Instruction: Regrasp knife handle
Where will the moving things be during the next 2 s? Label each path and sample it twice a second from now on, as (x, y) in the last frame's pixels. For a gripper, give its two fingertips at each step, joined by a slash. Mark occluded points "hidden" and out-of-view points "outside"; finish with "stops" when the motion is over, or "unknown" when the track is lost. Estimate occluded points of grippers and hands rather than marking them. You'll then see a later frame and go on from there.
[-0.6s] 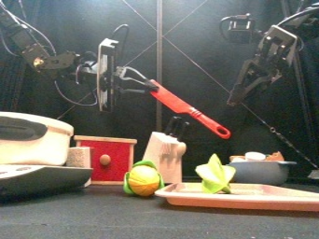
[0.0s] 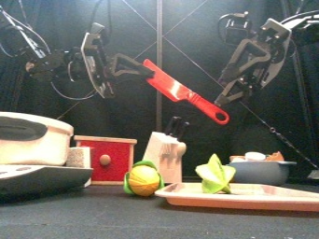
red plastic knife: (182, 92) (183, 91) (190, 91) (193, 93) (196, 100)
robot's left gripper: (140, 75)/(139, 70) (139, 71)/(138, 66) (146, 70)/(145, 65) (146, 72)/(146, 67) (145, 90)/(143, 86)
robot's right gripper: (224, 75)/(220, 96) (218, 92)/(214, 108) (216, 96)/(213, 108) (215, 102)/(215, 106) (223, 104)/(223, 105)

